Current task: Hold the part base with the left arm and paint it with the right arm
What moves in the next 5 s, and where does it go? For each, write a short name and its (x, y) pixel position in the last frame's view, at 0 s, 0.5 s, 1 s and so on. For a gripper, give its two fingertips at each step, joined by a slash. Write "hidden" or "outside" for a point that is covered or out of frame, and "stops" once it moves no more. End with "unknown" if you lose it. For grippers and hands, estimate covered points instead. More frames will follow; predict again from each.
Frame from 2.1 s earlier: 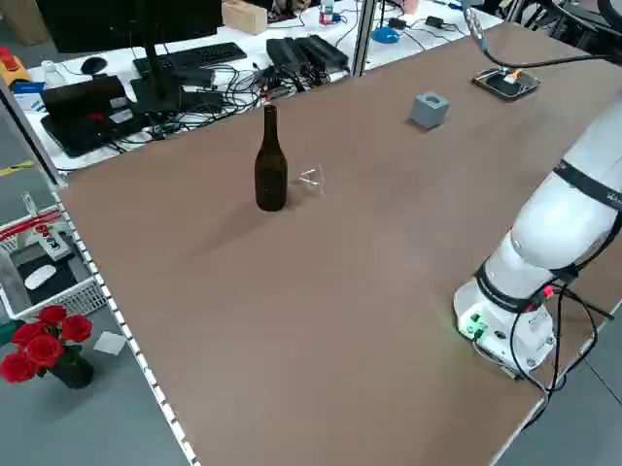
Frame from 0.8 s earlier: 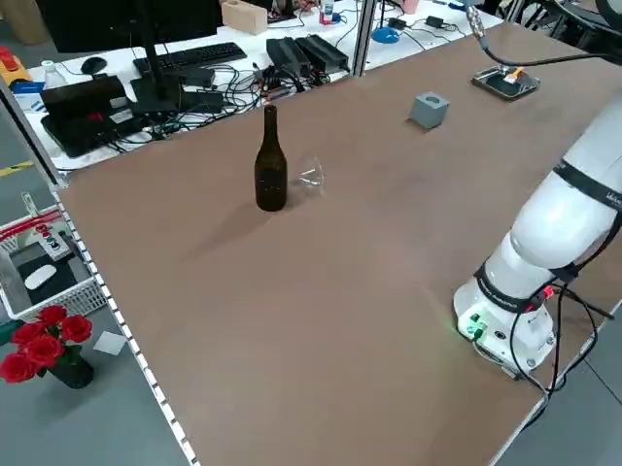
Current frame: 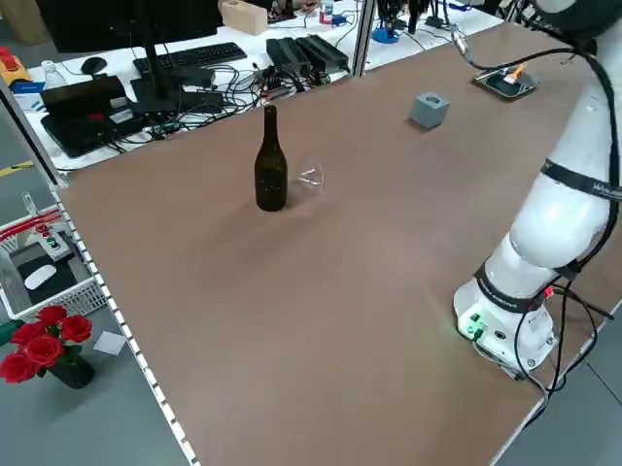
left gripper: (390, 35)/(411, 32) (406, 55)/(420, 50) (420, 74)/(429, 67) (424, 89)/(433, 82) (429, 104)/(437, 96) (427, 105)/(436, 97) stops
right gripper: outside outside outside outside (533, 53)/(540, 59) (527, 59)/(535, 65) (521, 64)/(529, 70) (518, 66)/(526, 72) (517, 68)/(524, 74) stops

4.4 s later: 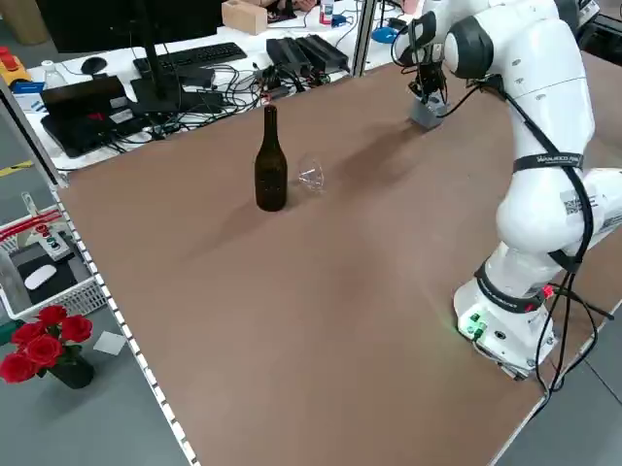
right gripper: (515, 69)/(523, 75) (515, 69)/(522, 74) (516, 70)/(521, 74) (516, 70)/(520, 73) (516, 69)/(520, 73) (516, 68)/(520, 72) (510, 70)/(514, 74) (504, 72)/(508, 76) (498, 75)/(502, 79) (492, 71)/(495, 75) (485, 67)/(489, 71)

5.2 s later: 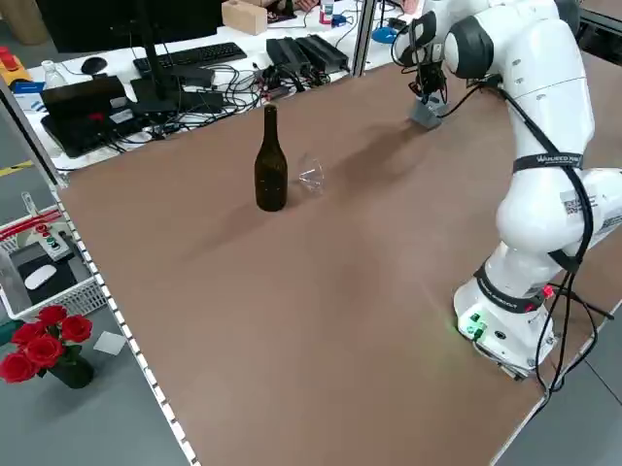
small paintbrush with orange handle: hidden hidden hidden hidden hidden hidden (442, 88) (445, 94) (448, 98) (450, 101) (453, 103)
right gripper: (483, 65)/(487, 69) (476, 64)/(480, 68) (469, 64)/(473, 68) (462, 64)/(466, 68) (456, 69)/(460, 73) (450, 74)/(454, 78) (447, 80)/(451, 83) (451, 87)/(455, 90) (454, 90)/(458, 94) (457, 92)/(460, 96) (459, 94)/(463, 98)

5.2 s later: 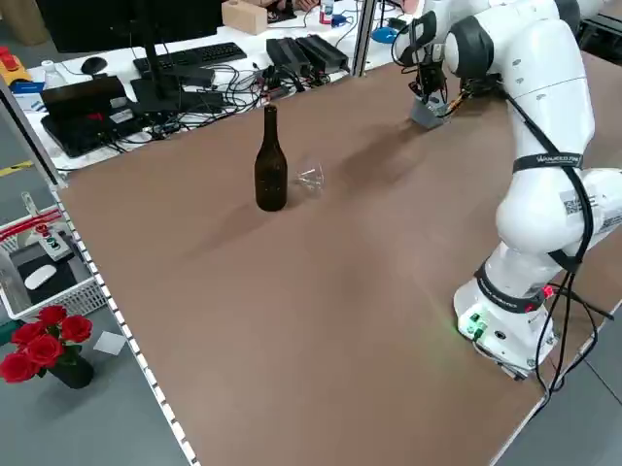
right gripper: (461, 95)/(465, 99) (465, 85)/(469, 89) (470, 74)/(474, 78) (474, 64)/(478, 68) (487, 64)/(491, 68) (500, 64)/(504, 68) (511, 66)/(515, 70) (517, 68)/(521, 72) stops

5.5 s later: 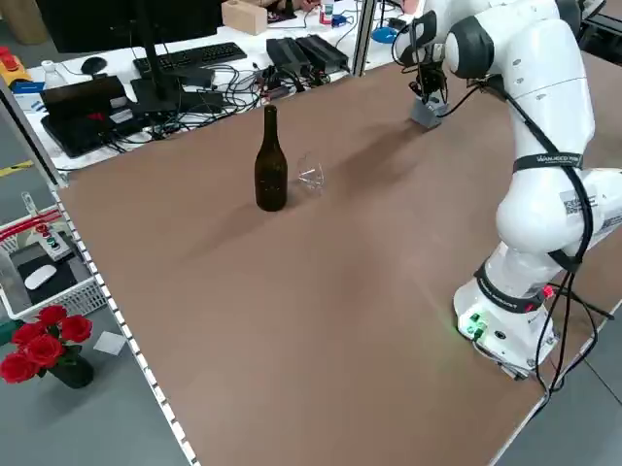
left gripper: (425, 105)/(432, 99) (425, 105)/(432, 99) (425, 105)/(432, 99) (425, 105)/(432, 99) (425, 105)/(433, 99) (425, 105)/(434, 98) (423, 102)/(433, 94) (414, 86)/(424, 81) (399, 69)/(412, 65) (362, 45)/(387, 40) outside
right gripper: (518, 69)/(526, 75) (522, 65)/(529, 70) (527, 57)/(535, 63) (534, 46)/(542, 51) outside outside outside outside outside outside outside

